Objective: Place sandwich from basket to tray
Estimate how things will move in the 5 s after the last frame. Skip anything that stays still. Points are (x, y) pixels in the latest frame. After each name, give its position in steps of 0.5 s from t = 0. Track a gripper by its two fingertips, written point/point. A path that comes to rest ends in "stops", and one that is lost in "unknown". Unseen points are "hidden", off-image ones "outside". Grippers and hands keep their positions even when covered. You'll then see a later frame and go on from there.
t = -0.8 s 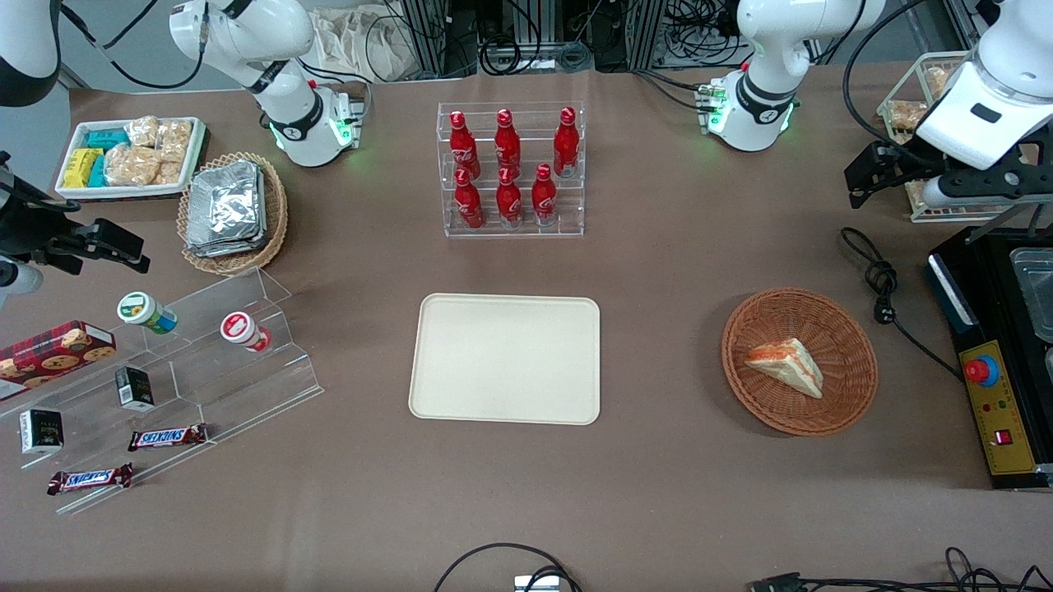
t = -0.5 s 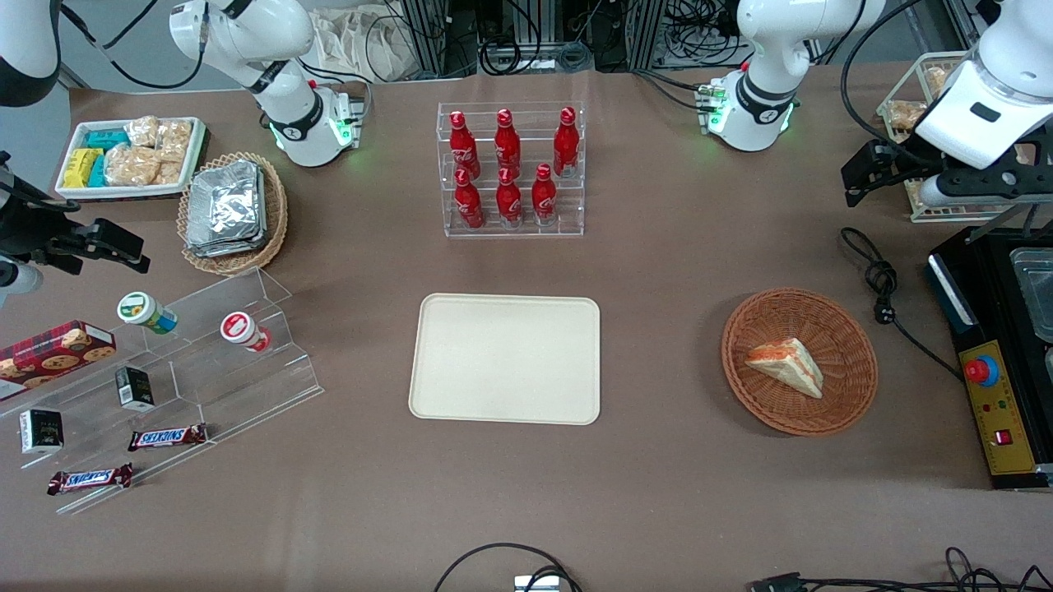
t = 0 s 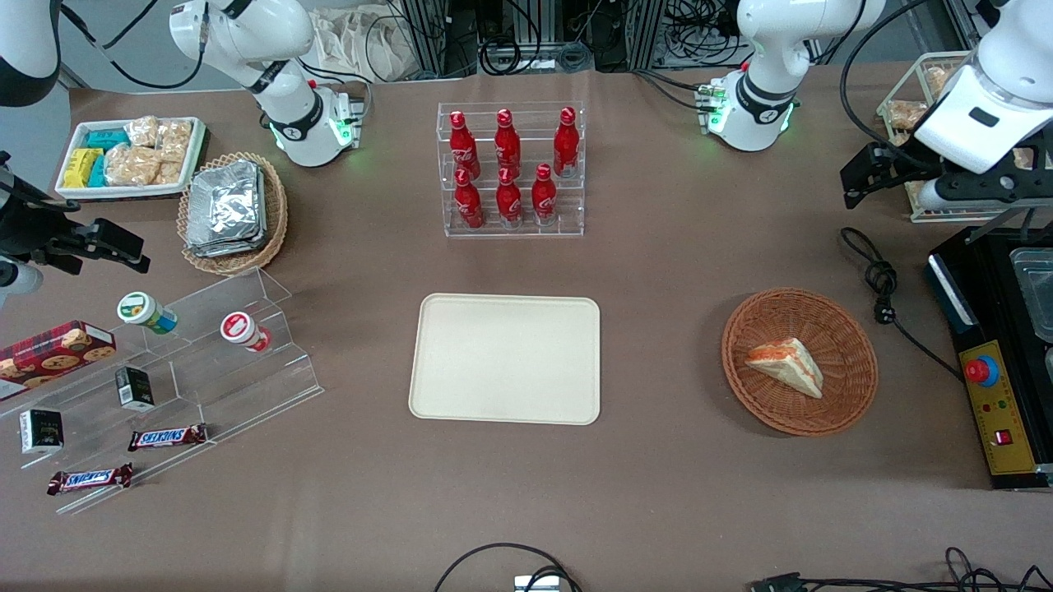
triangular sandwich: (788, 365) (788, 365) (788, 365) (788, 365) (788, 365) (792, 366) (821, 344) (801, 315) (690, 319) (599, 349) (572, 360)
gripper: (850, 204)/(921, 201) (836, 290)/(887, 262) (807, 359)/(838, 319) (779, 366)/(803, 328) (776, 374)/(797, 337) (781, 368)/(790, 351) (822, 334)/(829, 327) (801, 282)/(813, 278) (689, 259)/(701, 258) (598, 313)/(608, 314) (570, 338)/(579, 339)

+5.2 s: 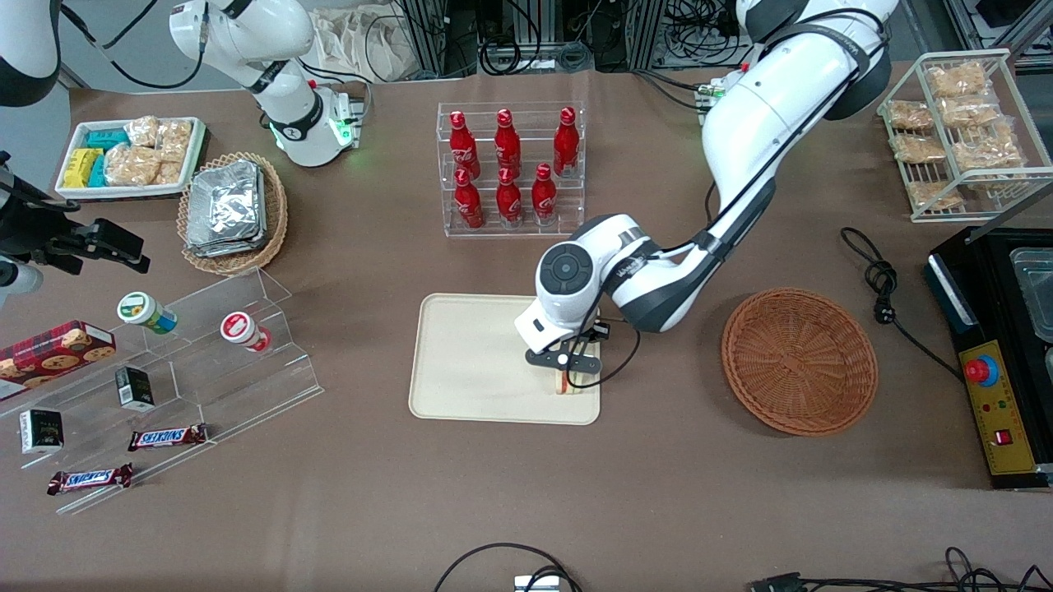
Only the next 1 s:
gripper: (568, 339)/(578, 341) (551, 345)/(588, 348) (621, 326)/(679, 325)

